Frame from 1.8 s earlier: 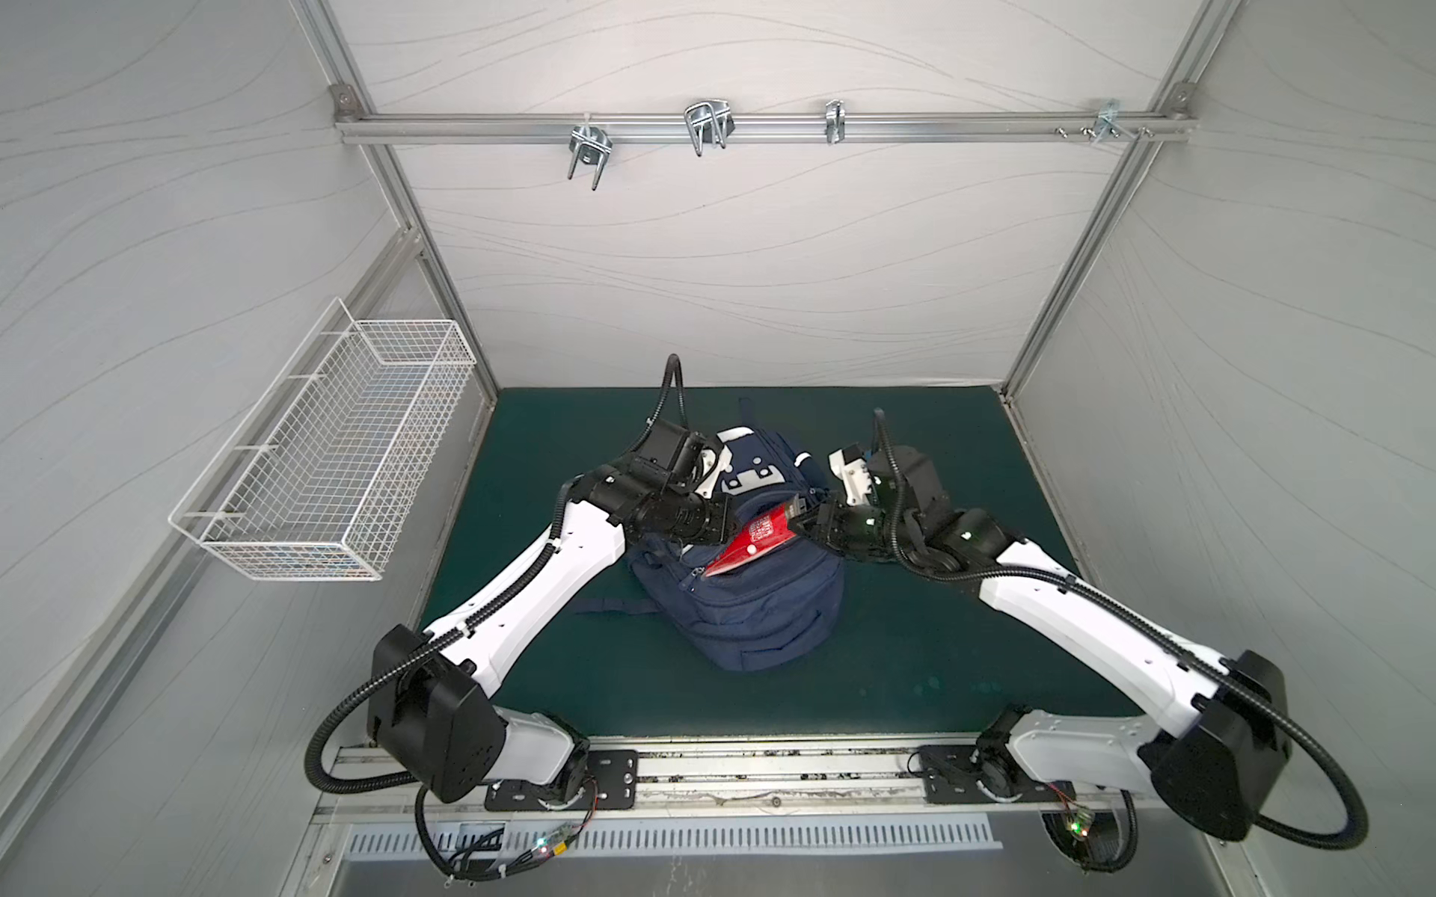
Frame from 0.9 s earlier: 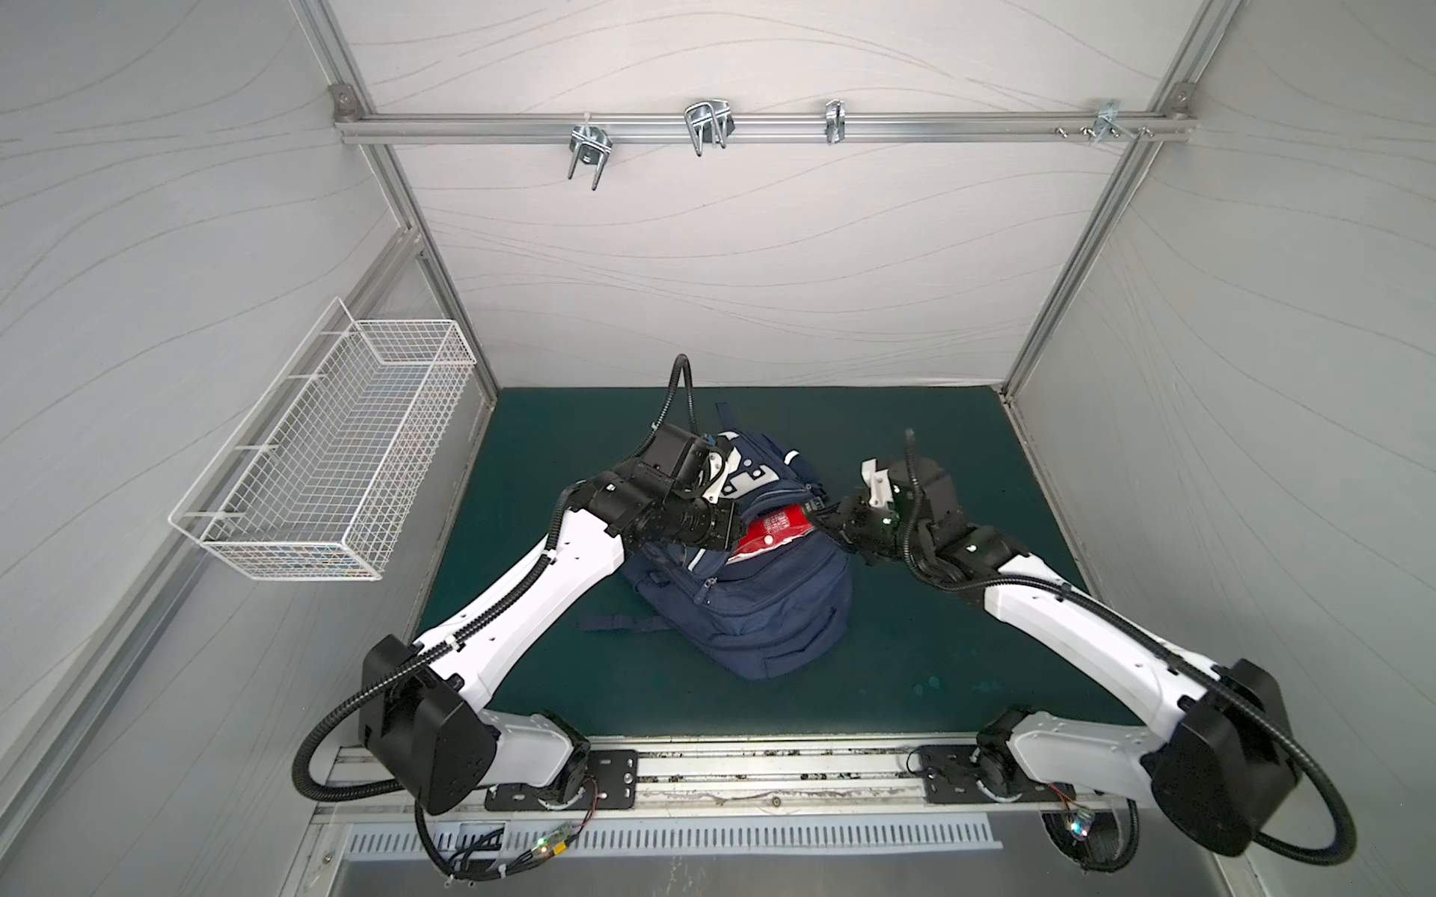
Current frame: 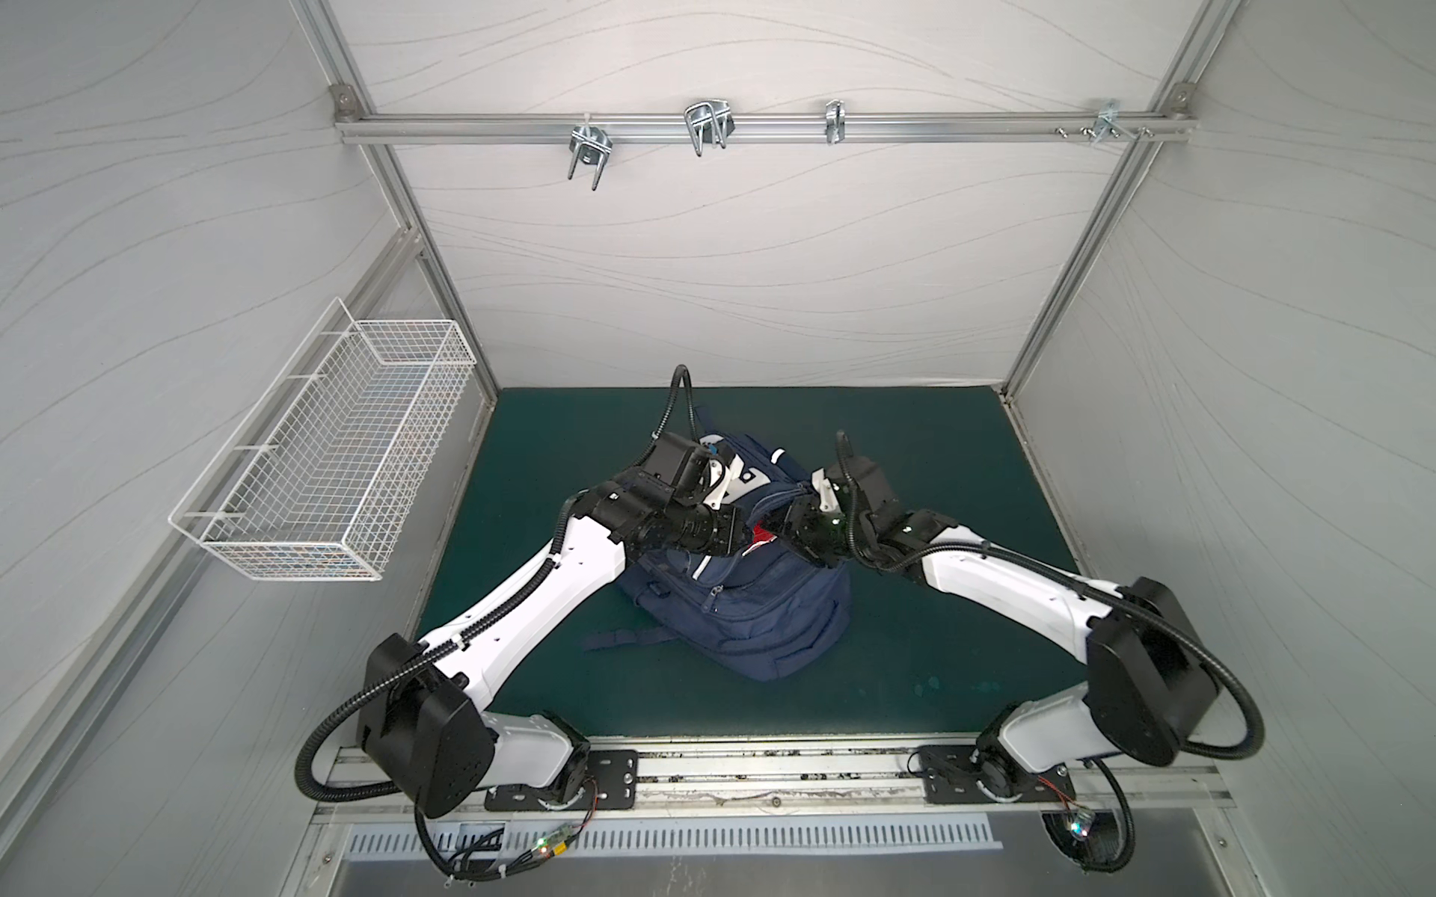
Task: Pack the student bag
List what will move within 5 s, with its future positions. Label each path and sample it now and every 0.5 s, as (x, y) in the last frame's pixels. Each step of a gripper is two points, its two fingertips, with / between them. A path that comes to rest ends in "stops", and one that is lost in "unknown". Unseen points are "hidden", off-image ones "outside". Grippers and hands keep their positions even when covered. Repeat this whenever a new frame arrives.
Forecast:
left gripper: (749, 531)/(747, 540) (711, 527)/(707, 543) (701, 545)/(696, 560) (690, 564)/(686, 576) (682, 579)/(678, 590) (682, 579)/(678, 590) (682, 579)/(678, 590) (687, 574)/(682, 585) (725, 563)/(722, 572) stops
right gripper: (776, 523)/(776, 534) (817, 554)/(821, 570) (769, 557)/(771, 572) (721, 560)/(720, 574) (681, 562)/(679, 575) (676, 556)/(674, 569) (671, 549)/(669, 563) (675, 547)/(673, 561) (727, 545)/(725, 556) (773, 584)/(777, 595) (753, 580)/(754, 591)

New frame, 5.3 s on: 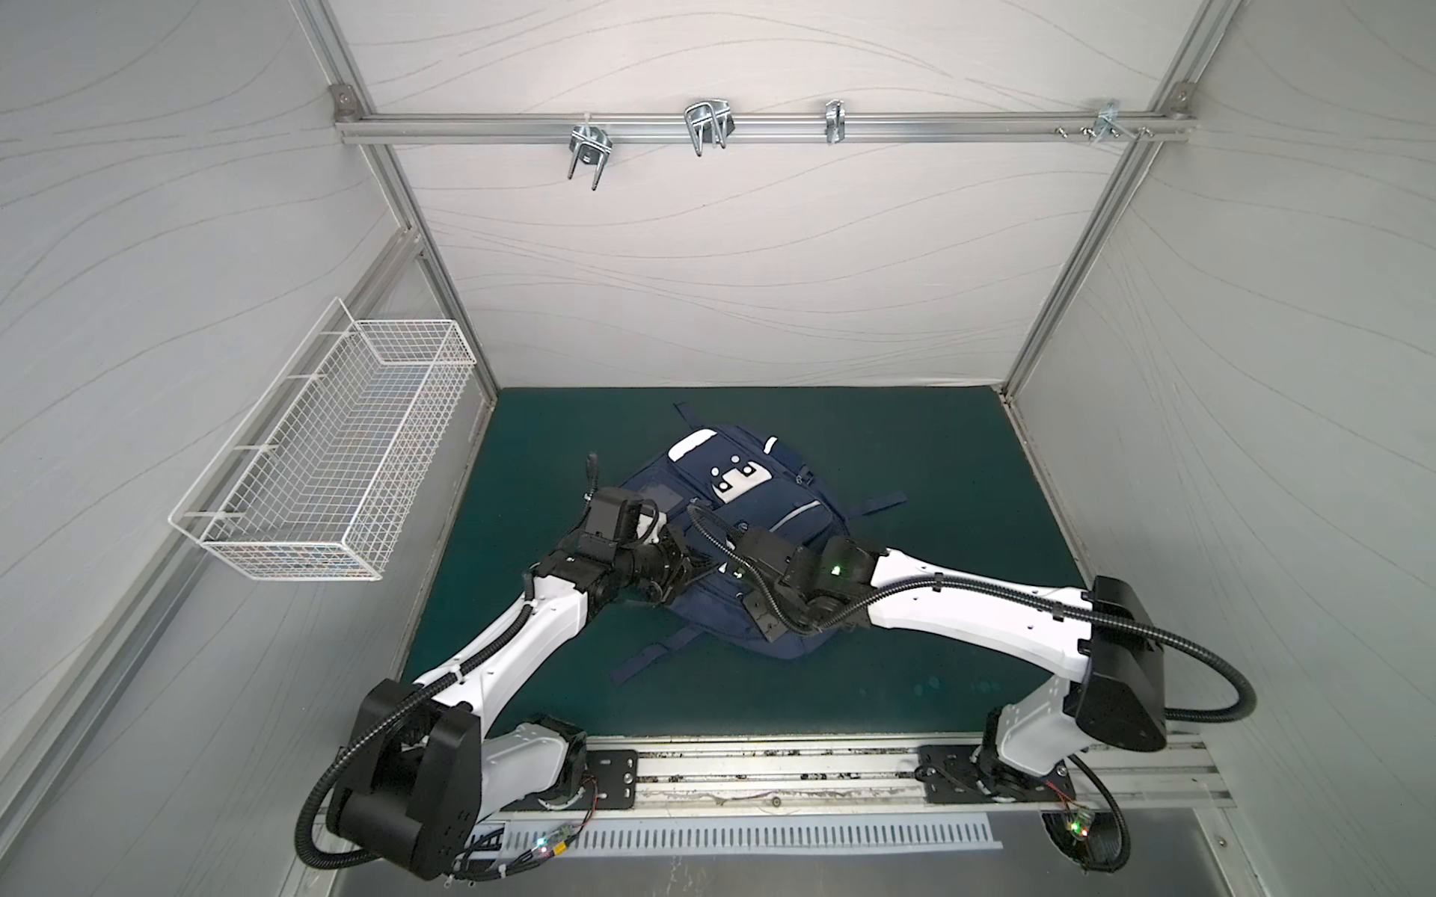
navy blue backpack: (736, 543) (737, 542) (742, 541) (759, 549) (768, 553) (772, 551) (774, 547) stops
left gripper: (714, 563)/(711, 572) (714, 561)/(712, 570) (715, 555)/(713, 564) (707, 536)/(705, 545) (682, 514)/(676, 537) (685, 521)/(679, 542) (701, 537)/(696, 551) (705, 543)/(700, 554) (754, 553)/(730, 586) (771, 551)/(742, 579) (768, 548)/(743, 571)
right gripper: (734, 572)/(731, 583) (743, 568)/(742, 579) (791, 569)/(794, 580) (780, 581)/(785, 592) (760, 585)/(765, 597) (780, 587)/(784, 598) (811, 590)/(816, 600) (837, 585)/(841, 594) (833, 582)/(838, 591) (841, 579)/(845, 588) (858, 566)/(861, 575)

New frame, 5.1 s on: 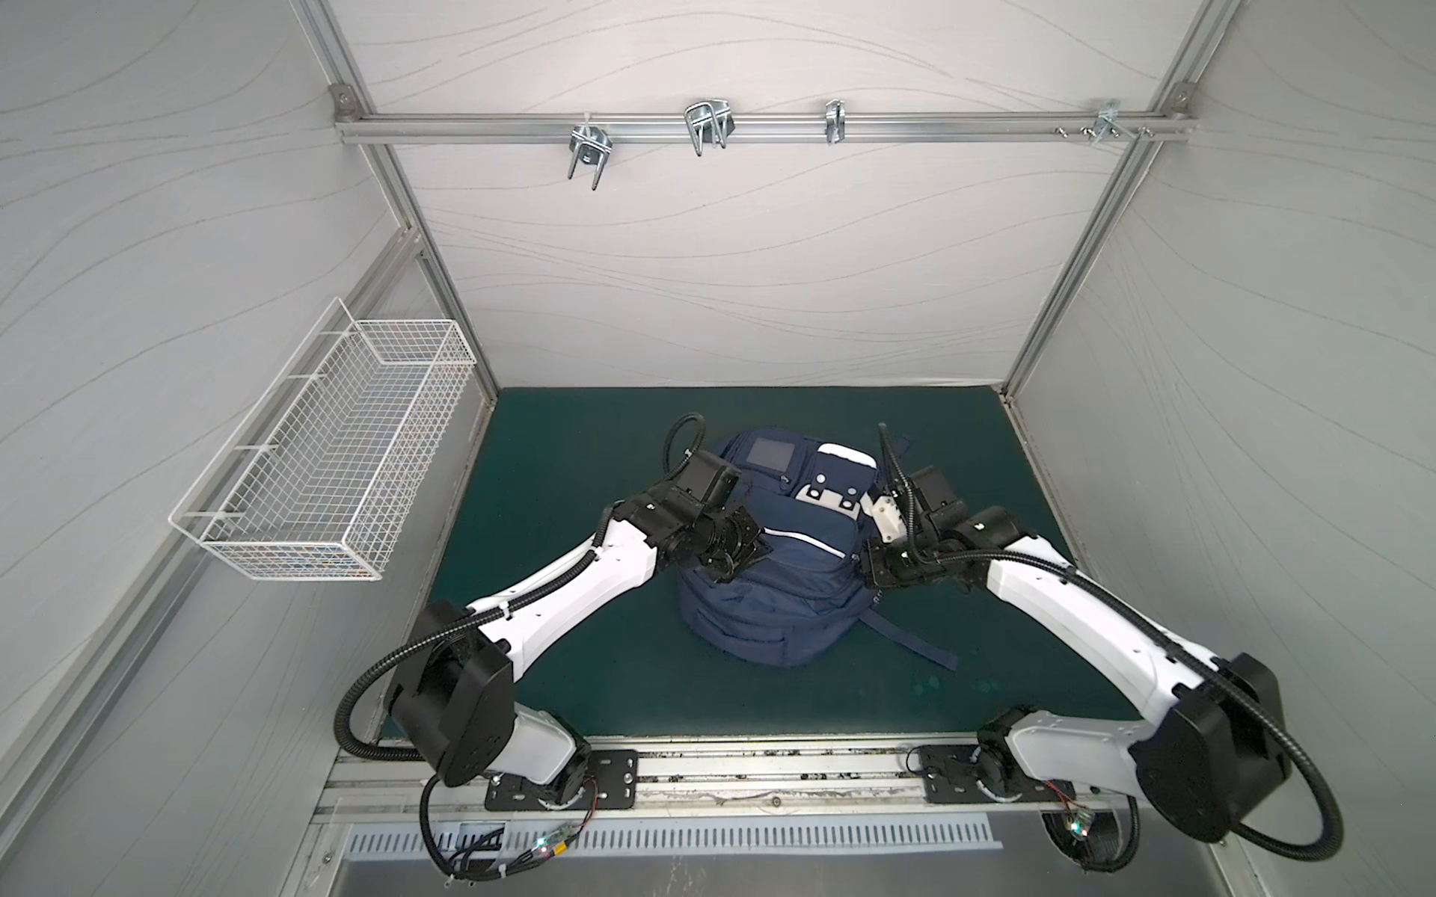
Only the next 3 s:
left gripper: (767, 547)/(743, 570) (770, 542)/(746, 565) (752, 506)/(739, 530) (681, 480)/(685, 503) (608, 523)/(610, 543) stops
right gripper: (862, 563)/(864, 572) (850, 532)/(852, 543) (882, 502)/(884, 521) (931, 500)/(930, 523) (956, 543)/(954, 563) (911, 514)/(909, 534) (906, 514)/(904, 534)

